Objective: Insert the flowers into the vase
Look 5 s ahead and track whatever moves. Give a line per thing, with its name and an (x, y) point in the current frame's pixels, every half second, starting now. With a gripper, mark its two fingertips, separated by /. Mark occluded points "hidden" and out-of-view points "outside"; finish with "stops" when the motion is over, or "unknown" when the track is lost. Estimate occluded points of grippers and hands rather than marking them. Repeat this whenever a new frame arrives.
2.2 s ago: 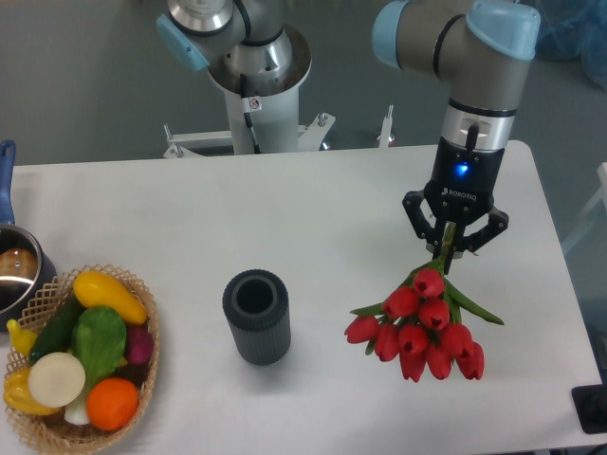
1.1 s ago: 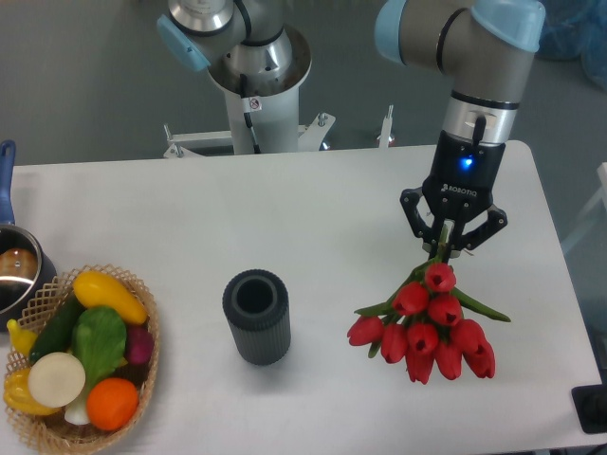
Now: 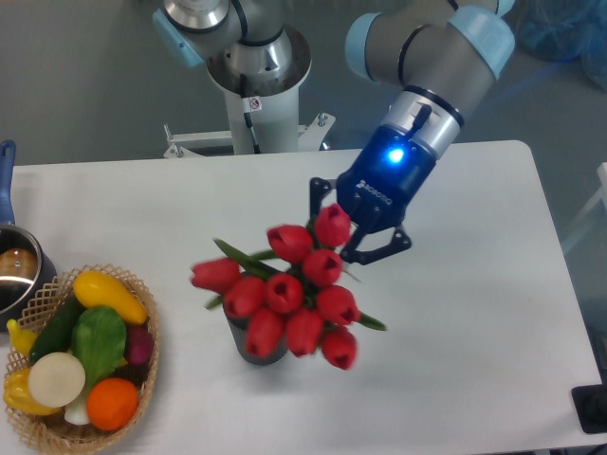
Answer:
red tulip bouquet: (285, 286) (277, 275) (269, 264) (263, 256) (262, 267) (260, 276) (255, 282) (246, 287) (244, 288) stops
gripper: (315, 281)/(308, 276) (263, 271)/(258, 266) (262, 268)/(257, 261) (263, 276)/(259, 270) (263, 283)/(258, 277) (263, 291)/(258, 285) (257, 291)/(253, 285) (251, 295)/(246, 289) stops

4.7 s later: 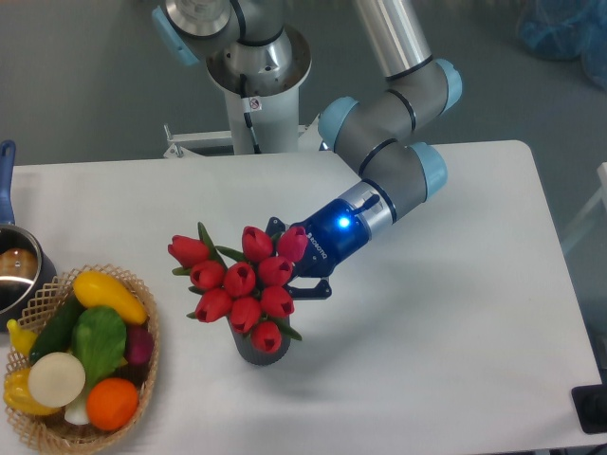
red tulip bouquet: (240, 286) (238, 291) (236, 294) (236, 294) (240, 293) (222, 304) (214, 309) (218, 299) (225, 279) (228, 270) (229, 266)
gripper: (249, 300)/(245, 293) (248, 301)/(243, 294) (250, 303)/(245, 297) (251, 307)/(246, 300) (256, 306)/(249, 298) (257, 309)/(245, 293) (258, 310)/(243, 291) (267, 311)/(249, 288) (287, 311)/(249, 266) (296, 304)/(254, 258) (310, 290)/(266, 250)

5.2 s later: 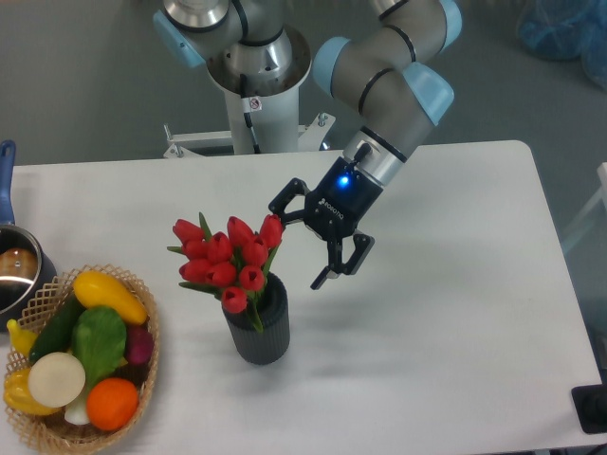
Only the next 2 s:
red tulip bouquet: (229, 264) (229, 264) (229, 264) (226, 272) (216, 299)
dark ribbed vase: (257, 317) (257, 317) (257, 317) (255, 321) (249, 337)
gripper: (313, 287)/(269, 248) (364, 241)/(315, 214) (442, 154)/(386, 141) (473, 82)/(421, 66) (488, 38)/(440, 20)

